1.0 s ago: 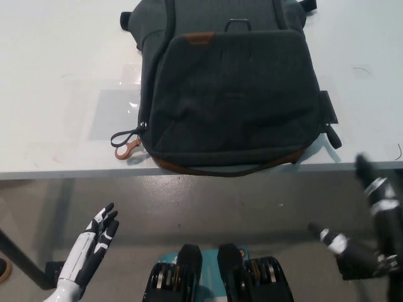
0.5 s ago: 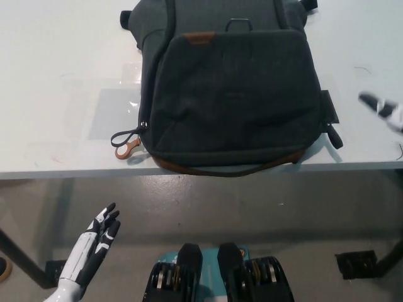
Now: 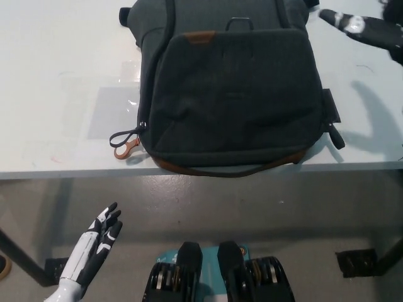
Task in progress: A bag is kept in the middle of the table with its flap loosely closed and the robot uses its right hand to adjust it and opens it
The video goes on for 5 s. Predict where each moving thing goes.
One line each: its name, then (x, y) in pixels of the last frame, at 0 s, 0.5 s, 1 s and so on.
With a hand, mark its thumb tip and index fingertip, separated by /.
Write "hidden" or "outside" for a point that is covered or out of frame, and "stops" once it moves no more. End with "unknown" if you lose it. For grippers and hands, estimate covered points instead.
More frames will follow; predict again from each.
dark gray backpack: (226, 82) (226, 82) (224, 84) (222, 83) (224, 83) (220, 90) (215, 114) (217, 122) (218, 128) (216, 131) (216, 131)
left hand: (121, 222)/(117, 203) (124, 222)/(118, 201) (126, 221)/(119, 200) (128, 213)/(122, 191) (129, 205)/(124, 184) (127, 203)/(124, 182) (126, 196)/(124, 176) (129, 190)/(128, 170) (130, 186)/(129, 165) (127, 196)/(128, 174) (118, 225)/(122, 200)
right hand: (321, 14)/(361, 0) (275, 37)/(293, 0) (258, 76)/(266, 17) (257, 70)/(271, 32) (266, 77)/(279, 46) (265, 145)/(262, 106) (257, 241)/(249, 176) (283, 275)/(265, 211) (309, 264)/(300, 201) (303, 272)/(310, 205) (290, 284)/(311, 213)

